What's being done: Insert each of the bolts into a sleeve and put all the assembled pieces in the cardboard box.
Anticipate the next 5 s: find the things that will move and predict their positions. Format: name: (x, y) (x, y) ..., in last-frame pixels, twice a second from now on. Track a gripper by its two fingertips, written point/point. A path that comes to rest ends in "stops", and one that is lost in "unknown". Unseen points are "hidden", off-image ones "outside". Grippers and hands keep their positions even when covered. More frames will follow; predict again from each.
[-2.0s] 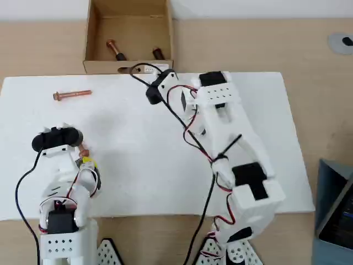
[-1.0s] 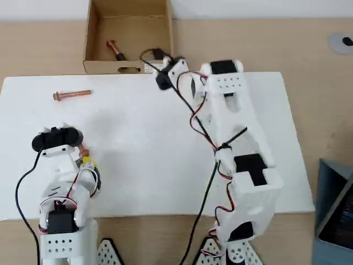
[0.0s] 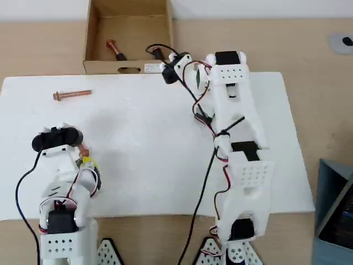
left gripper: (81, 158)/(84, 157) (81, 158)/(84, 157) (81, 158)/(84, 157) (81, 158)/(84, 157) (81, 158)/(84, 157) (81, 158)/(84, 157) (77, 154)/(81, 153) (72, 141)/(77, 140) (62, 103)/(71, 110) (60, 93)/(65, 107) (61, 91)/(66, 105)
right gripper: (210, 115)/(223, 107) (210, 114)/(223, 107) (211, 114)/(223, 107) (213, 113)/(222, 107) (213, 100)/(222, 95) (226, 104)/(235, 99) (232, 127)/(241, 122) (233, 147)/(242, 142) (233, 153)/(242, 149) (232, 158)/(241, 153) (232, 157)/(241, 152)

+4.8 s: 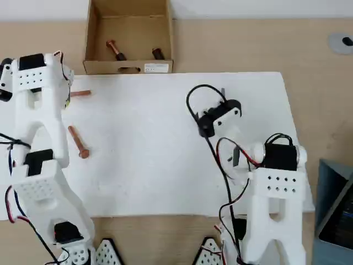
copper bolt: (72, 95) (72, 95) (72, 95) (72, 95) (72, 95) (72, 99) (68, 88) (54, 61) (72, 62) (81, 104) (85, 138)
black sleeve: hidden hidden hidden hidden hidden hidden hidden hidden hidden (247, 134) (220, 136)
left gripper: (61, 92)/(66, 106) (61, 90)/(65, 104) (59, 90)/(62, 104) (60, 90)/(62, 104) (62, 92)/(64, 105) (64, 96)/(65, 104) (61, 84)/(59, 91) (49, 54)/(45, 59) (63, 42)/(69, 47) (72, 84)/(82, 85) (75, 125)/(85, 122)
right gripper: (232, 158)/(241, 153) (232, 155)/(242, 150) (232, 153)/(241, 148) (232, 153)/(241, 148) (232, 153)/(241, 148) (232, 152)/(241, 147) (237, 143)/(246, 138) (240, 145)/(250, 140) (243, 150)/(254, 145) (242, 143)/(254, 140) (213, 139)/(226, 135)

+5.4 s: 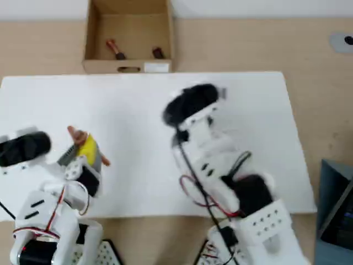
copper bolt: (92, 150) (96, 139) (100, 129) (117, 137) (124, 146) (127, 148) (129, 149) (132, 152) (137, 159) (145, 168) (162, 177)
black sleeve: (184, 139) (169, 145) (155, 151) (150, 165) (149, 167) (149, 167) (149, 167) (150, 168) (150, 168) (151, 169) (156, 169)
left gripper: (79, 140)/(89, 135) (81, 132)/(91, 126) (83, 124)/(94, 116) (101, 131)/(113, 123) (108, 137)/(120, 130) (111, 138)/(122, 131) (112, 139)/(125, 133) (115, 142)/(128, 135) (119, 149)/(132, 143) (125, 161)/(138, 157) (137, 167)/(149, 169)
right gripper: (176, 141)/(189, 135) (164, 149)/(175, 141) (153, 157)/(161, 146) (147, 171)/(154, 158) (146, 171)/(154, 159) (146, 172)/(154, 160) (146, 172)/(154, 160) (146, 172)/(154, 160) (147, 173)/(154, 161) (147, 174)/(154, 162) (149, 172)/(156, 160)

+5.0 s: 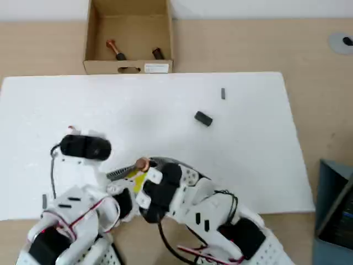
copper bolt: (162, 177) (164, 176) (173, 164) (199, 146) hidden hidden hidden hidden (150, 58) stops
black sleeve: (156, 169) (157, 168) hidden hidden (183, 103) (161, 40) hidden hidden hidden (150, 59) (150, 59)
left gripper: (137, 167)/(149, 169) (127, 157)/(149, 157) (89, 144)/(94, 143) (72, 164)/(76, 163) (73, 173)/(77, 172) stops
right gripper: (149, 172)/(156, 160) (150, 172)/(157, 160) (161, 162)/(169, 152) (182, 146)/(194, 139) (176, 106)/(188, 100) (156, 44)/(165, 38) (145, 51)/(155, 45) (146, 57)/(157, 50) (149, 57)/(165, 47) (162, 57)/(179, 47) (181, 61)/(197, 52)

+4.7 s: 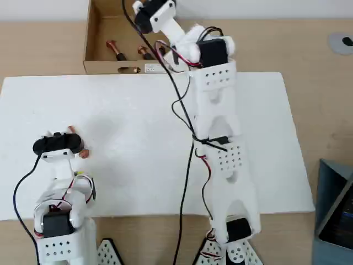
left gripper: (73, 173)/(77, 172) (73, 173)/(77, 172) (73, 173)/(77, 172) (73, 173)/(77, 172) (73, 173)/(77, 172) (73, 173)/(77, 172) (73, 173)/(77, 172) (73, 172)/(77, 171) (72, 169)/(76, 167) (72, 165)/(76, 164) (71, 160)/(70, 160)
right gripper: (168, 56)/(185, 47) (190, 63)/(206, 55) (198, 100)/(214, 91) (198, 117)/(213, 108) (200, 122)/(213, 112) (200, 123)/(210, 113) (201, 118)/(208, 110) (204, 103)/(212, 97) (218, 115)/(228, 111) (233, 127)/(244, 125) (241, 134)/(253, 133)

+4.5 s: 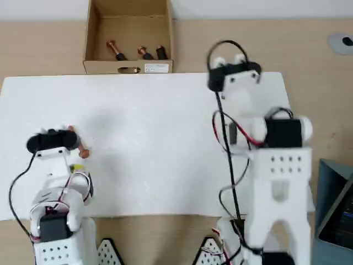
copper bolt: (78, 142) (78, 142) (78, 142) (78, 142) (78, 142) (78, 142) (81, 141) (75, 139) (70, 132) (66, 123) (63, 119)
left gripper: (72, 165)/(76, 164) (71, 160)/(70, 160) (70, 155)/(65, 156) (76, 151)/(66, 152) (83, 147)/(68, 150) (86, 147)/(70, 150) (87, 147)/(78, 149) (81, 146)/(75, 148) (77, 135)/(72, 139) (73, 122)/(70, 128) (70, 111)/(69, 119)
right gripper: (233, 127)/(244, 125) (241, 134)/(253, 133) (249, 140)/(261, 141) (253, 143)/(265, 144) (254, 142)/(266, 143) stops

